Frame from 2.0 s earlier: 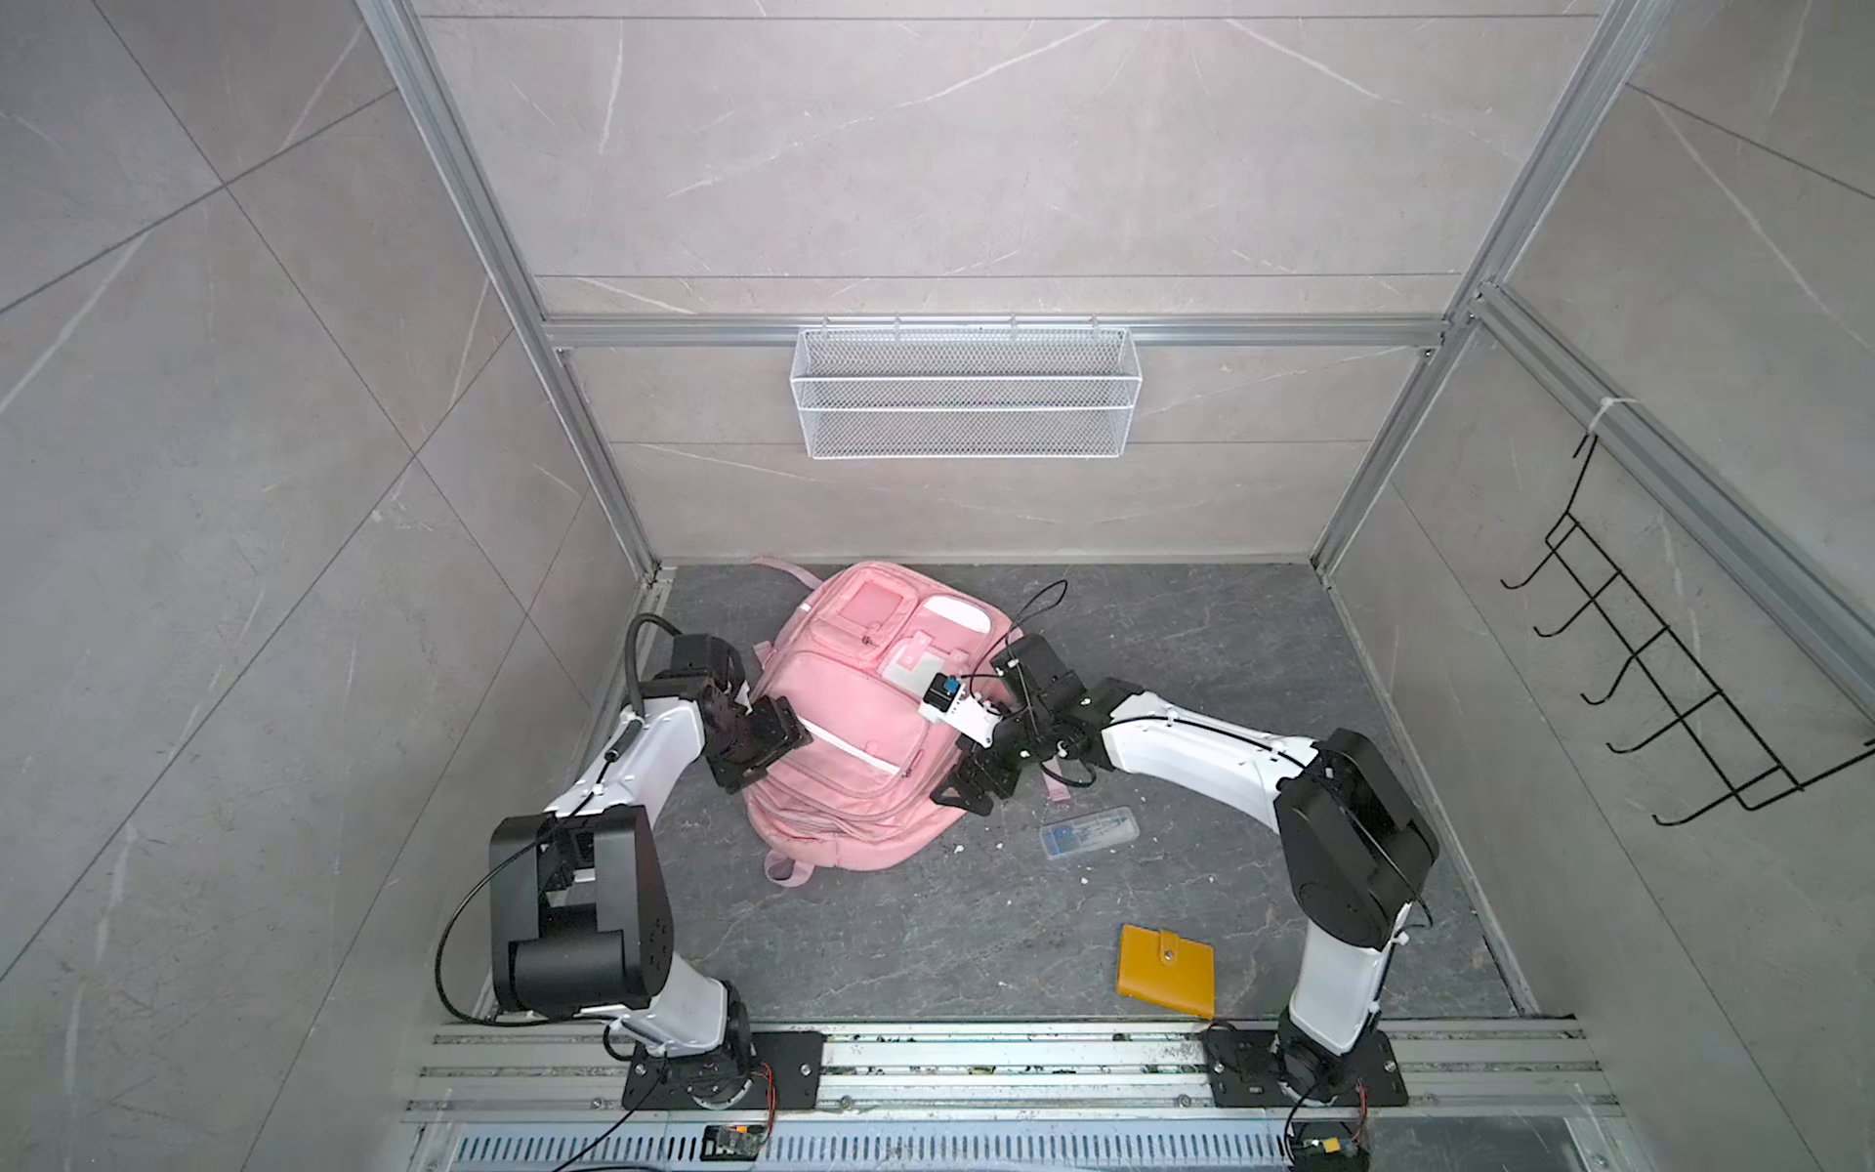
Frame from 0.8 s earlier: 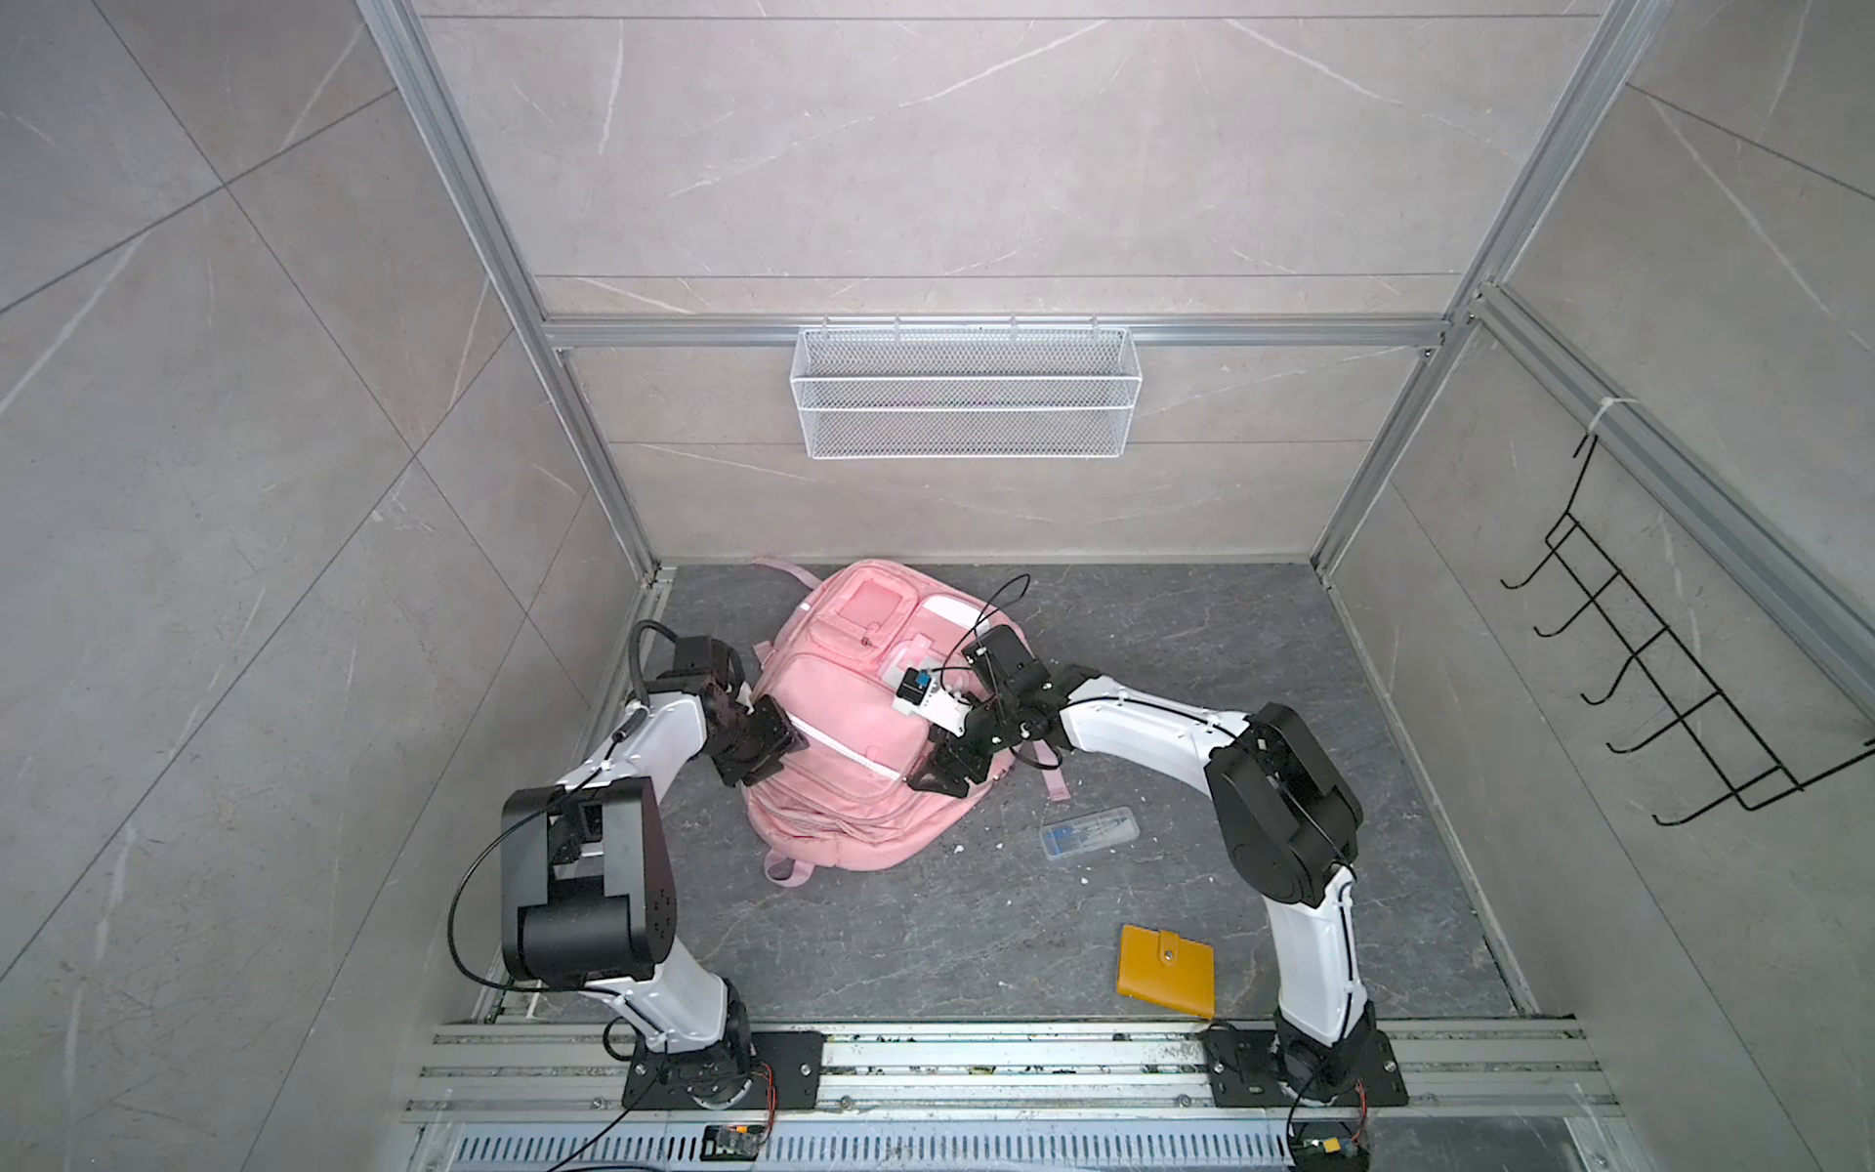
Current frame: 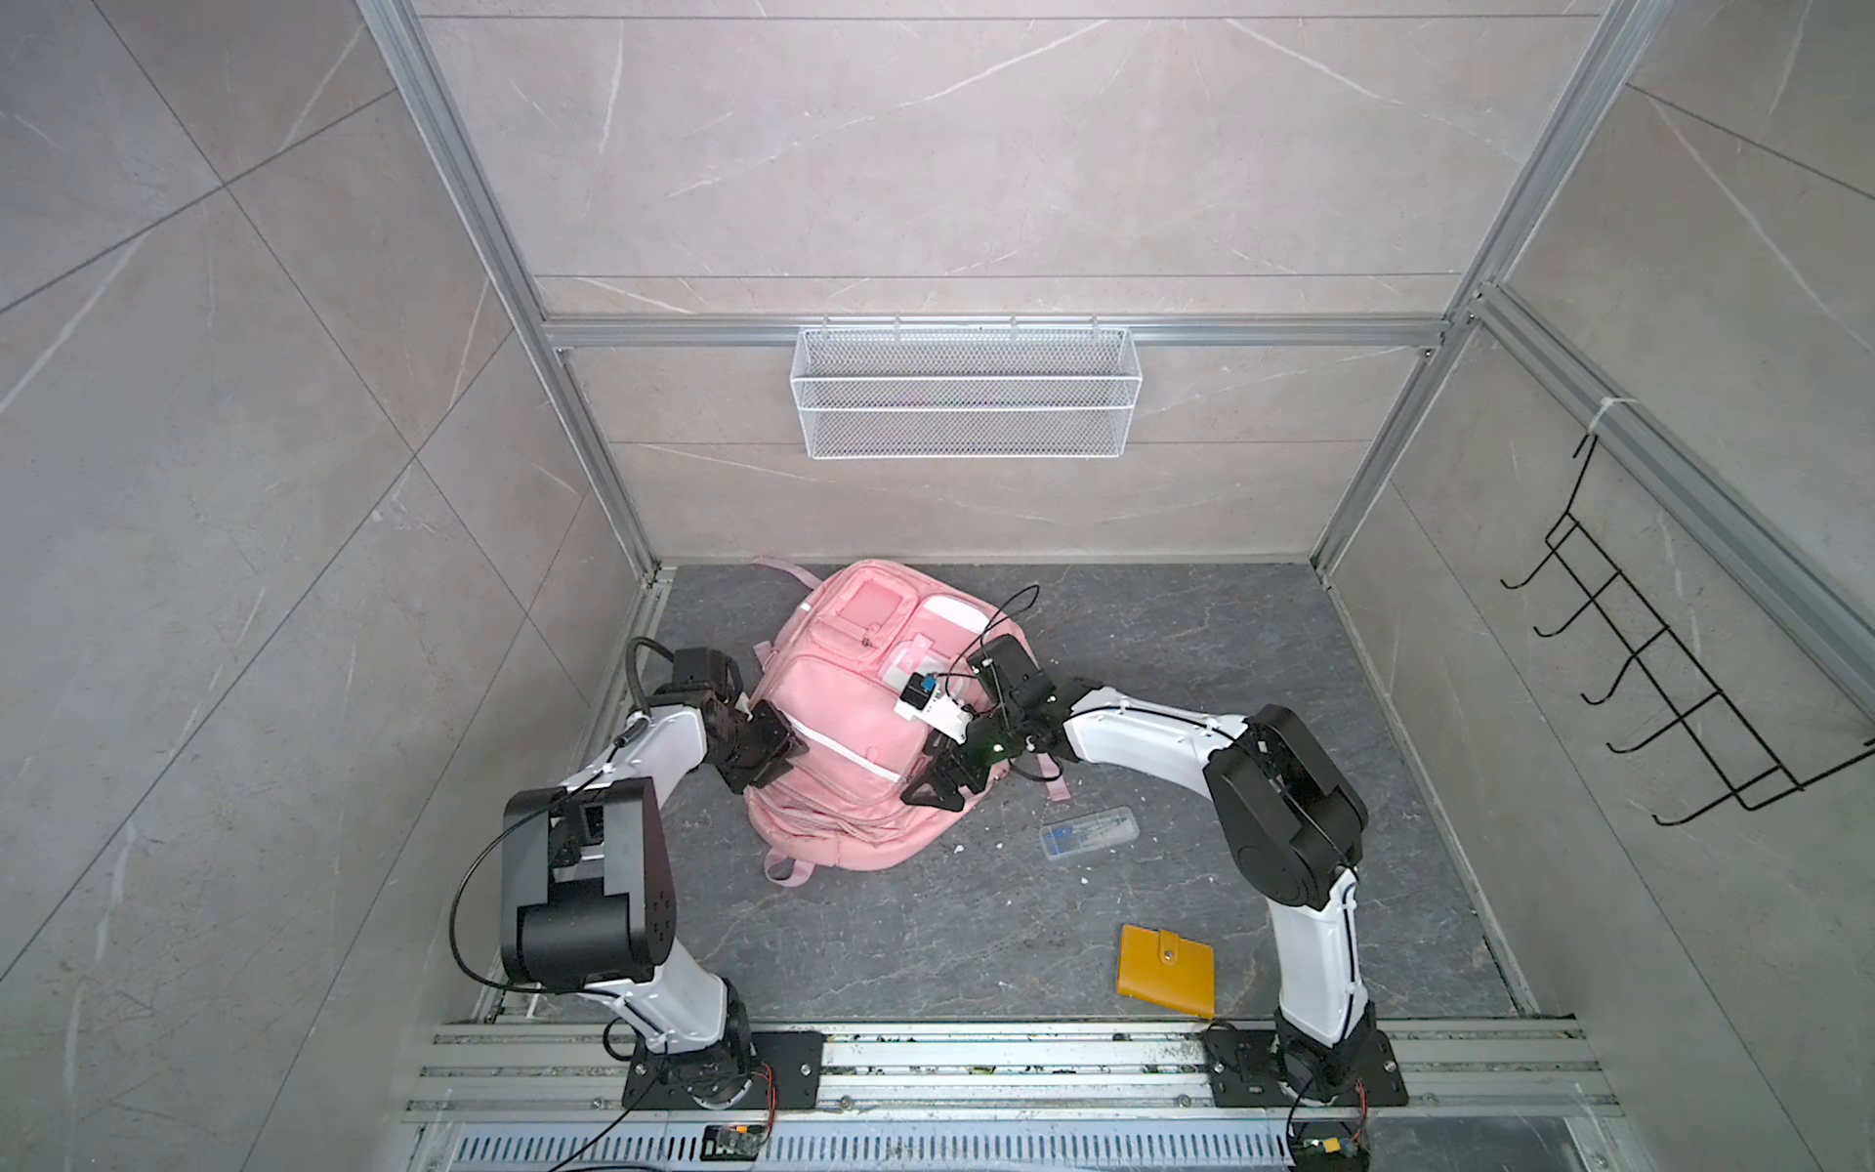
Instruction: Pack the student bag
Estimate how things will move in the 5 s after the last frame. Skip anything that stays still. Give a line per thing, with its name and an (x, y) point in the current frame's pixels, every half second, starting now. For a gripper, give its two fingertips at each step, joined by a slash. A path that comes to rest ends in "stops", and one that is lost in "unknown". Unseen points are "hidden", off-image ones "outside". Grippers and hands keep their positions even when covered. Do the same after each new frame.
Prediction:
pink backpack: (876, 718) (890, 712) (902, 710) (915, 708) (928, 706) (942, 708) (919, 735) (901, 754) (895, 758) (857, 744) (842, 736)
left gripper: (800, 744)/(791, 756) (811, 741)/(802, 753) (824, 712)/(816, 724) (838, 681)/(831, 692) (855, 659)/(849, 670) (867, 690)/(861, 701) (842, 718)/(834, 730) (821, 743)/(814, 755) (817, 754)/(811, 765) (815, 762)/(809, 776) (821, 720)/(815, 734)
right gripper: (902, 794)/(911, 803) (908, 810)/(917, 819) (939, 796)/(949, 808) (973, 779)/(984, 794) (1005, 763)/(1016, 781) (1020, 752)/(1032, 772) (1008, 789)/(1019, 806) (993, 814)/(1004, 828) (986, 819)/(997, 834) (974, 739)/(985, 756) (970, 707)/(981, 722)

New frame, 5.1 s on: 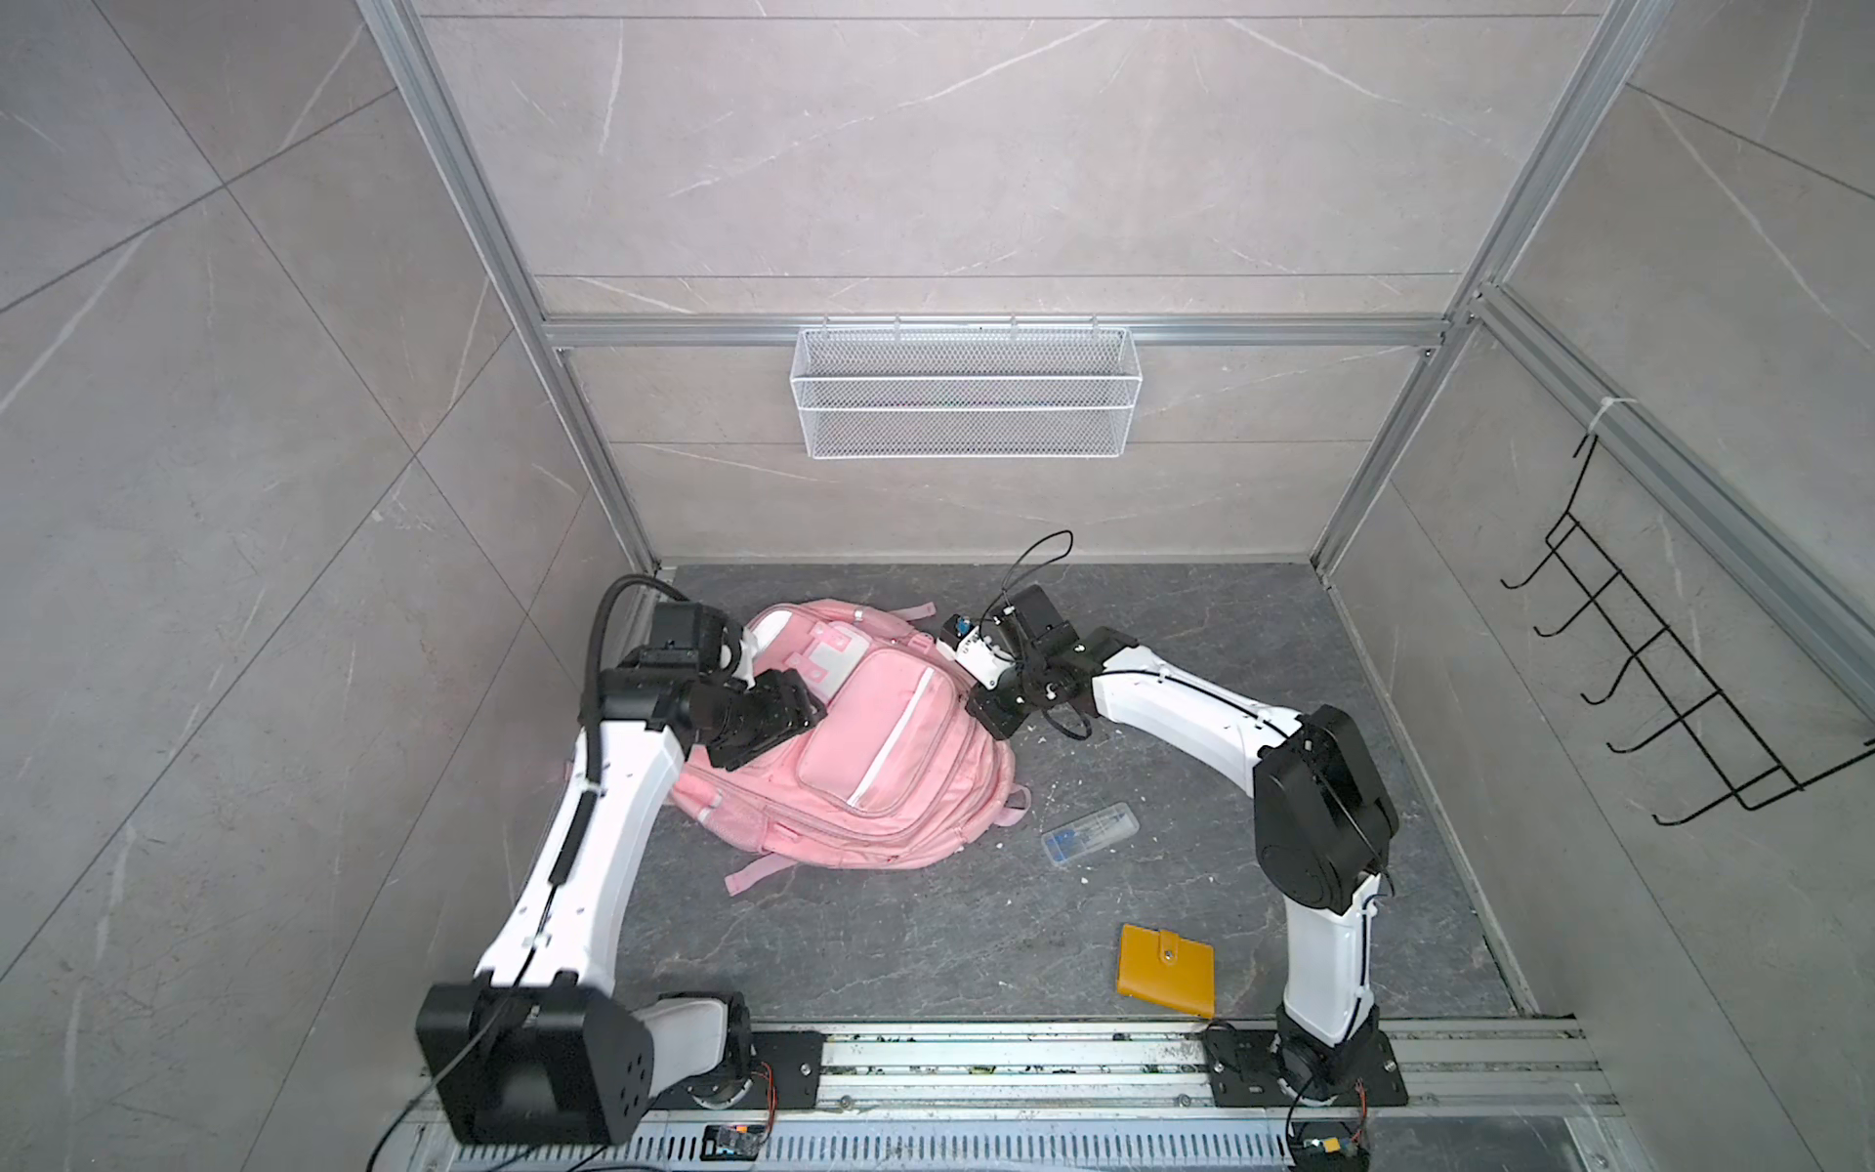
left gripper: (823, 703)/(817, 718) (844, 705)/(838, 718) (852, 708)/(846, 720) (845, 706)/(839, 718) (841, 707)/(835, 719) (838, 717)/(832, 729) (844, 712)/(841, 724) (844, 668)/(838, 680) (920, 653)/(911, 668) (949, 688)/(931, 697) (962, 708)/(937, 715)
right gripper: (970, 706)/(981, 721) (961, 689)/(973, 704) (963, 697)/(974, 712) (962, 740)/(973, 754) (943, 779)/(954, 793) (929, 811)/(941, 822) (896, 797)/(908, 809) (882, 806)/(894, 820) (1046, 744)/(1055, 768) (1085, 791)/(1084, 816) (1090, 798)/(1092, 822)

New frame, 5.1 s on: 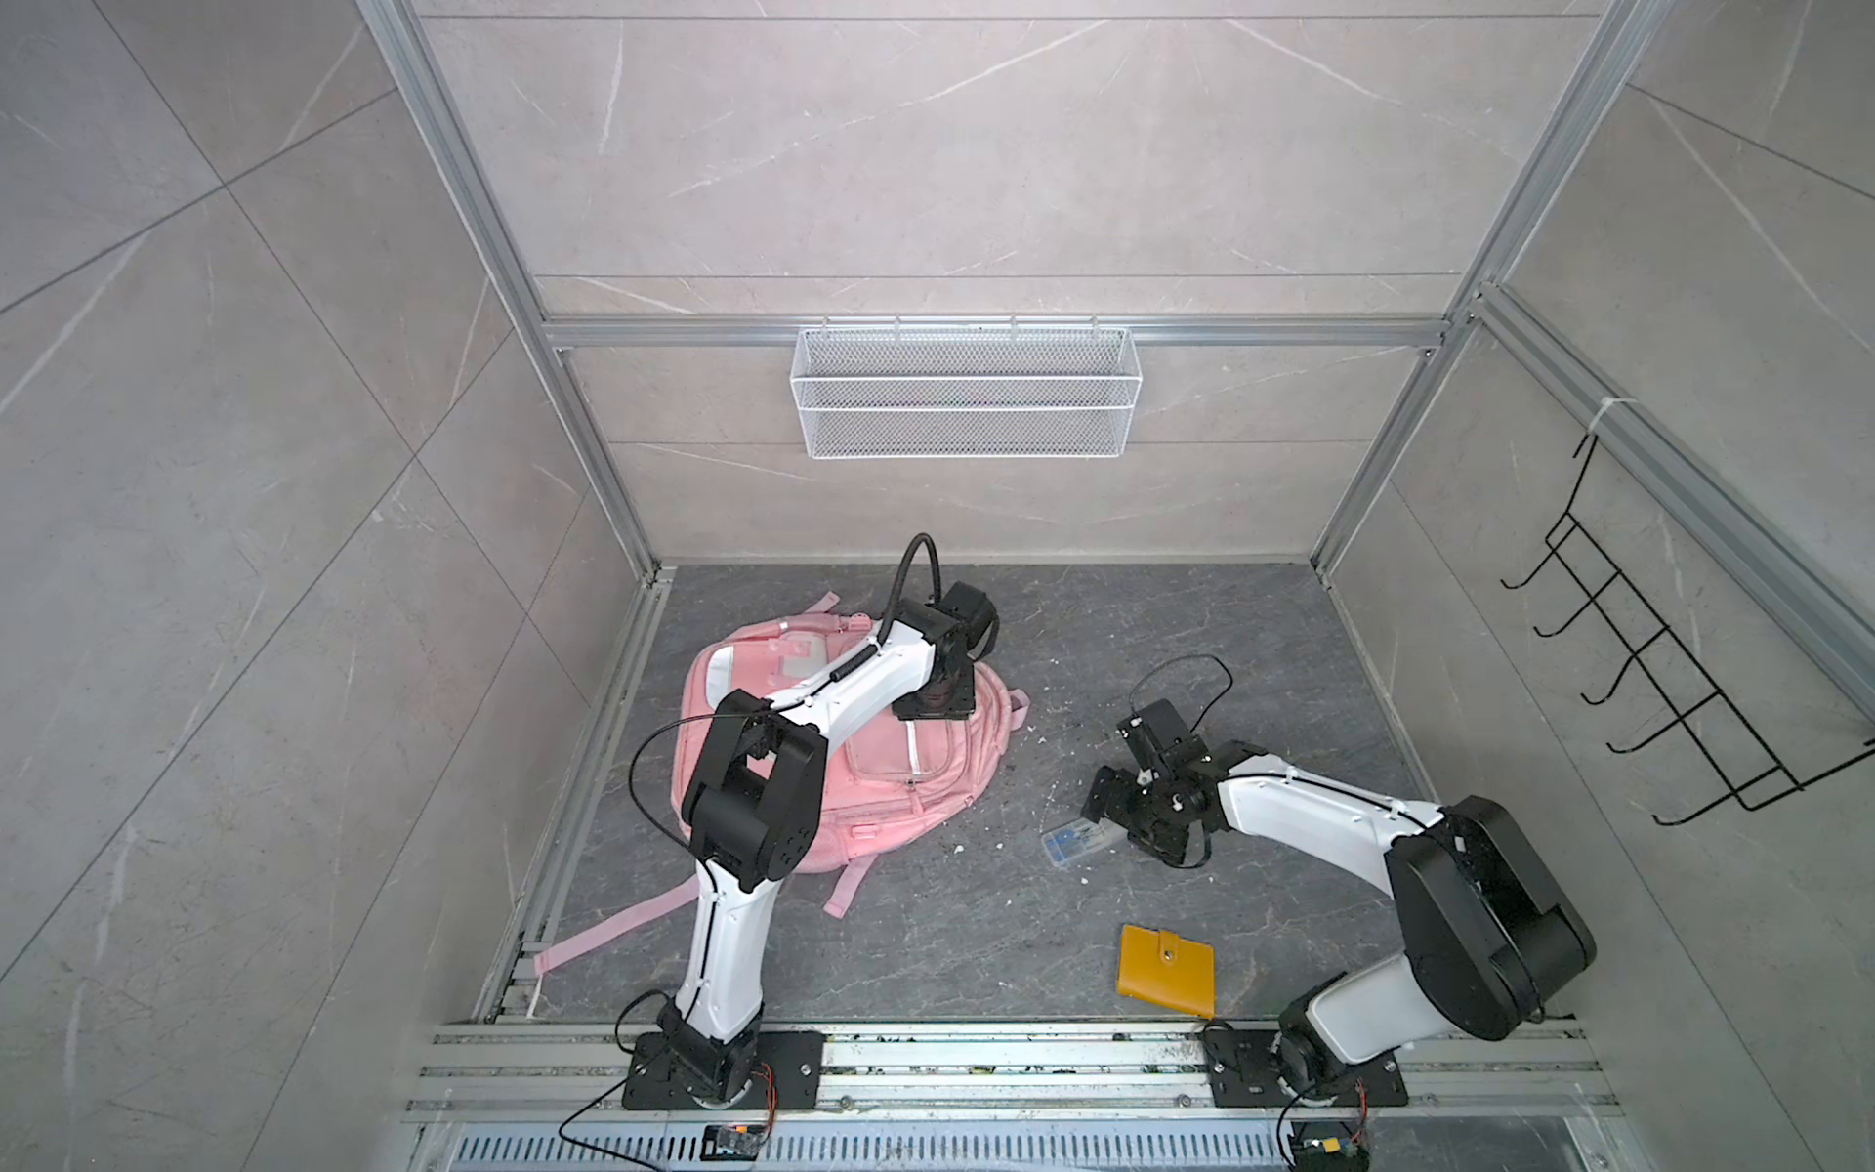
clear plastic pencil case: (1087, 838) (1080, 834) (1078, 832) (1077, 832) (1080, 831) (1089, 830) (1077, 814) (1034, 733) (954, 712) (914, 706) hidden
left gripper: (964, 712)/(937, 718) (953, 708)/(940, 714) (925, 695)/(918, 704) (909, 697)/(903, 706) (905, 691)/(899, 699) (903, 687)/(897, 696) (892, 679)/(886, 688) stops
right gripper: (1090, 797)/(1093, 820) (1079, 794)/(1102, 814) (1068, 791)/(1098, 807) (1052, 800)/(1088, 812) (1051, 827)/(1089, 834) (1066, 836)/(1103, 844) (1059, 822)/(1087, 830) (1013, 738)/(1024, 755) (932, 708)/(942, 723) (888, 696)/(897, 712) (880, 691)/(888, 710)

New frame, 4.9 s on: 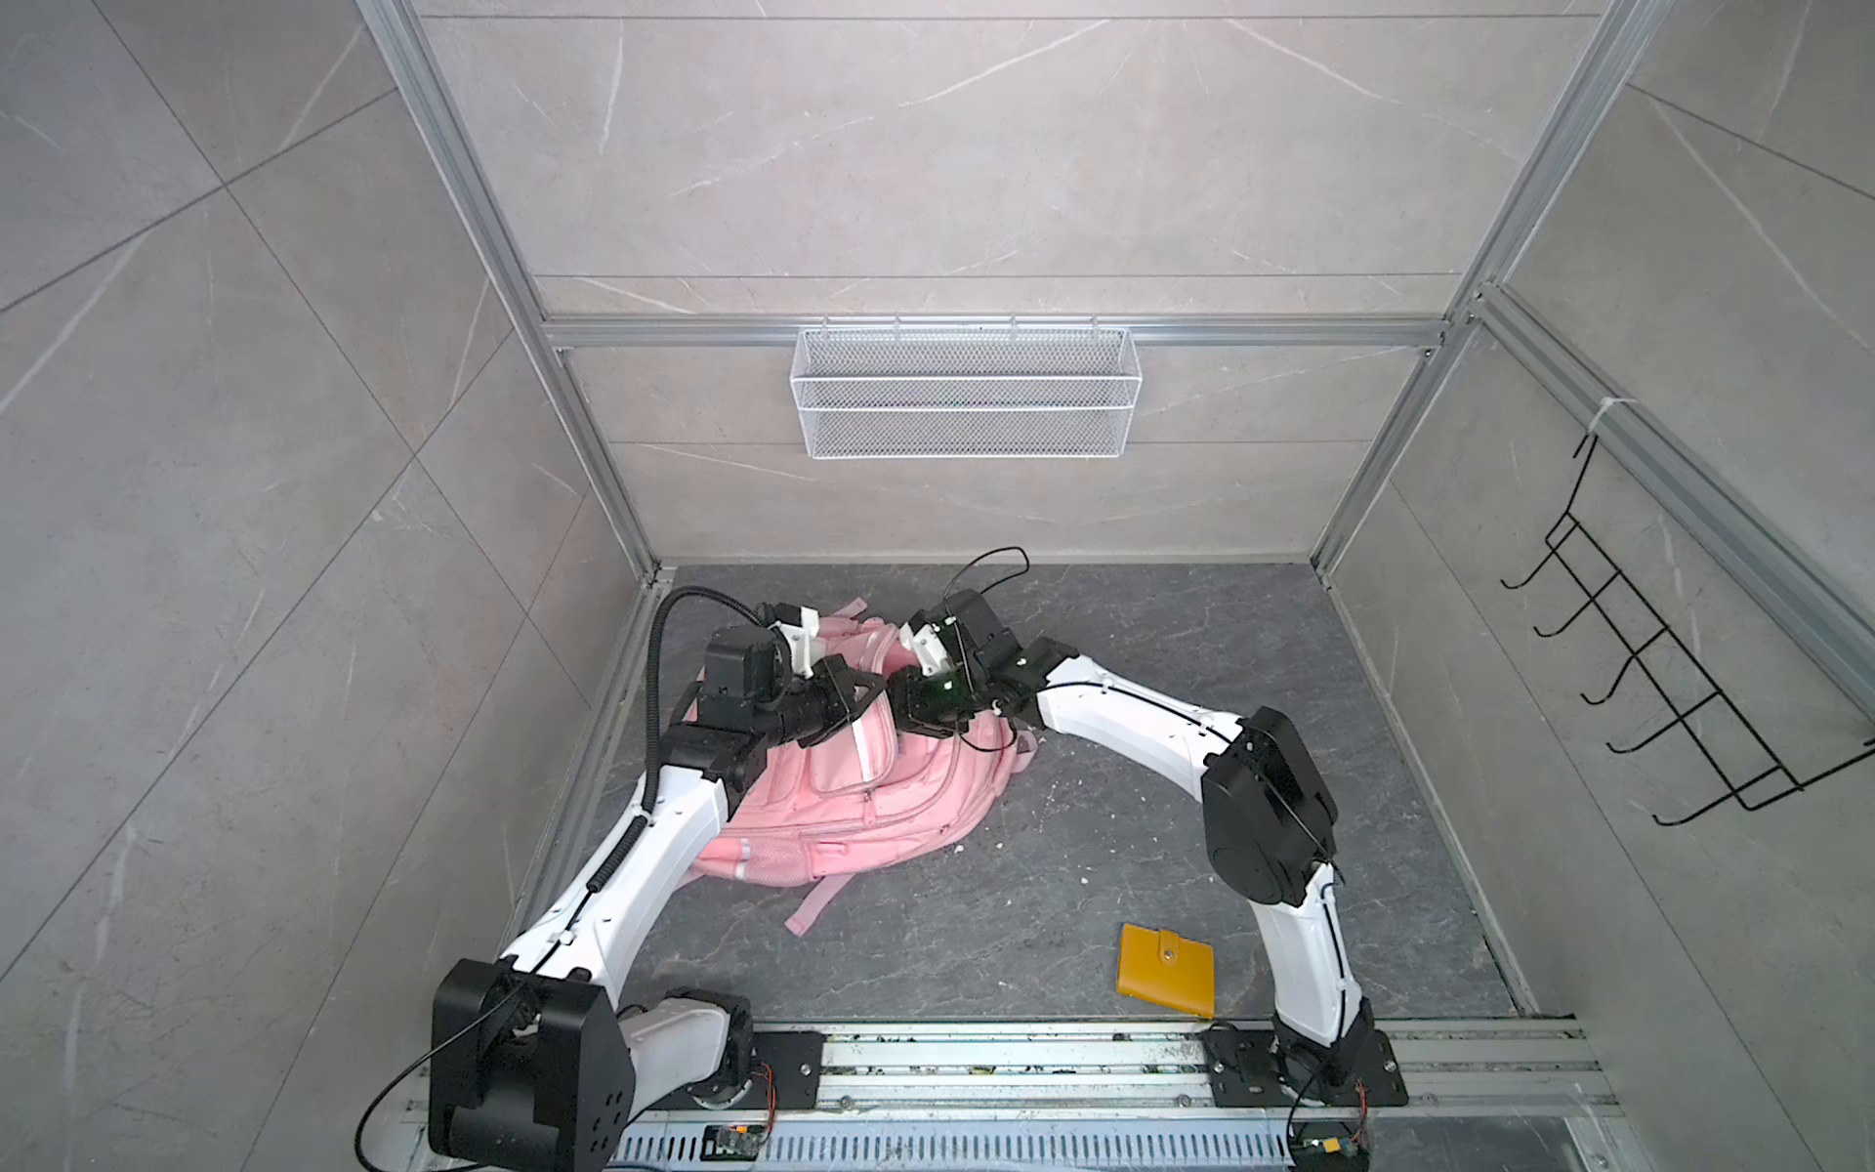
yellow wallet: (1166, 970) (1166, 970) (1166, 970) (1166, 970) (1129, 939) (1095, 906) (1078, 866) (1060, 826) stops
left gripper: (885, 680)/(879, 689) (879, 671)/(873, 680) (888, 677)/(882, 686) (894, 680)/(888, 689) (944, 737)/(936, 752) (987, 783)/(978, 804) (1002, 789)/(993, 809) (1017, 794)/(1008, 815) (1017, 823)/(1010, 843) (1024, 834)/(1019, 851) (1032, 835)/(1026, 848)
right gripper: (879, 694)/(888, 712) (882, 680)/(891, 700) (1014, 779)/(1025, 806) (1134, 932)/(1157, 946) (1121, 919)/(1143, 937) (1106, 895)/(1127, 915) (1086, 827)/(1107, 846) (1066, 759)/(1087, 776) (1062, 774)/(1087, 790) (1049, 797)/(1077, 810) (1047, 816)/(1076, 823)

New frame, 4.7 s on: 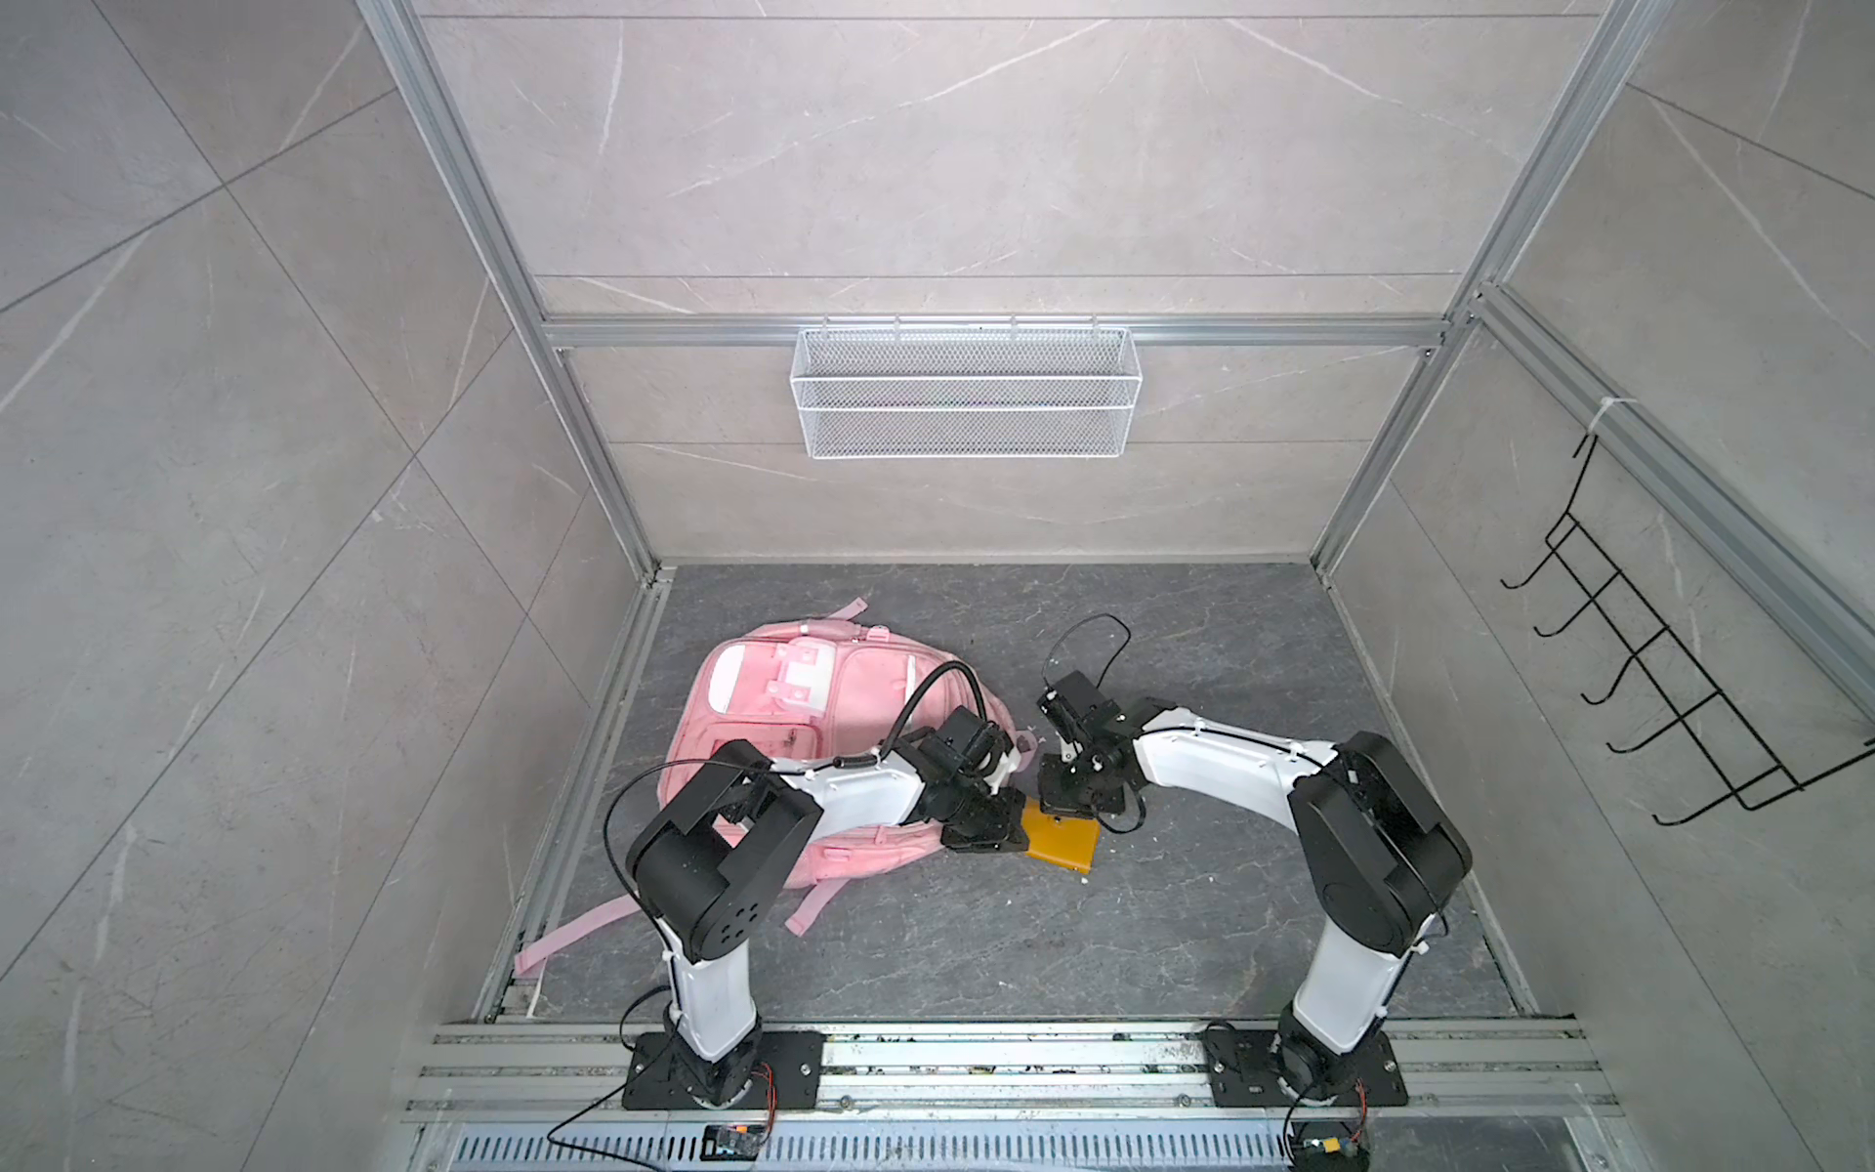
right gripper: (1043, 806)/(1072, 817) (1049, 820)/(1078, 826) (1052, 828)/(1081, 834) (1050, 836)/(1077, 844) (1054, 850)/(1079, 860) (1062, 866)/(1085, 877) (1054, 864)/(1079, 874) (1042, 858)/(1070, 867) (1037, 858)/(1066, 867) (1040, 818)/(1062, 835) (1053, 809)/(1067, 828)

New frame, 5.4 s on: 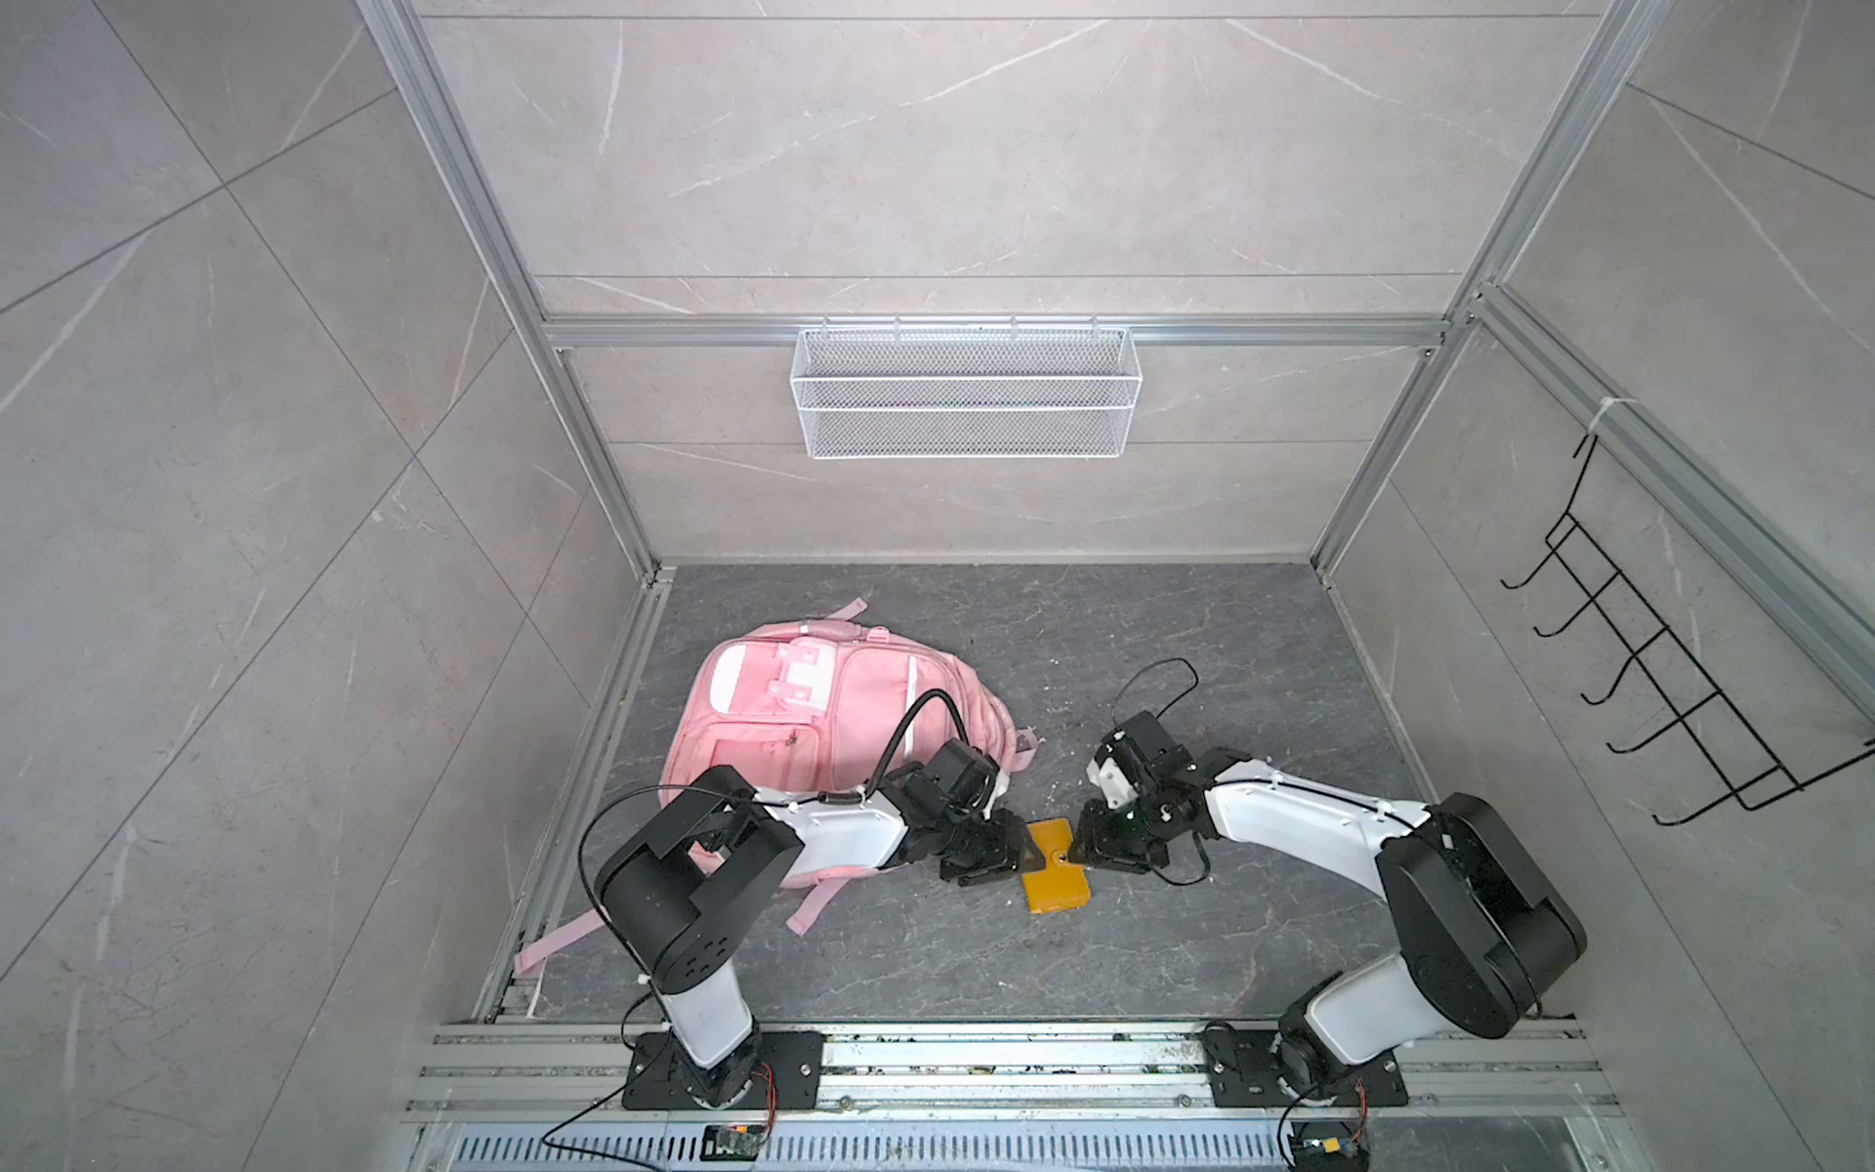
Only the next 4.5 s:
pink backpack: (835, 750) (835, 750) (835, 750) (835, 750) (835, 750) (835, 750) (835, 751) (838, 753) (854, 761) (879, 771)
yellow wallet: (1052, 864) (1065, 850) (1056, 799) (1002, 723) (1002, 719) (1007, 712) (1031, 714) (1046, 722) (1031, 727) hidden
left gripper: (1043, 853)/(1034, 870) (1051, 840)/(1045, 851) (1042, 783)/(1039, 794) (981, 715)/(979, 724) (981, 713)/(979, 721) (974, 701)/(970, 711) (945, 694)/(935, 709) (936, 709)/(925, 721) (922, 693)/(914, 702) (920, 697)/(914, 706)
right gripper: (1069, 853)/(1081, 864) (1068, 847)/(1080, 860) (1064, 782)/(1075, 799) (1059, 706)/(1066, 722) (1027, 693)/(1037, 711) (1013, 686)/(1018, 697) (1037, 691)/(1040, 699) (1049, 701)/(1055, 710) (1013, 704)/(1018, 714) (943, 697)/(949, 712)

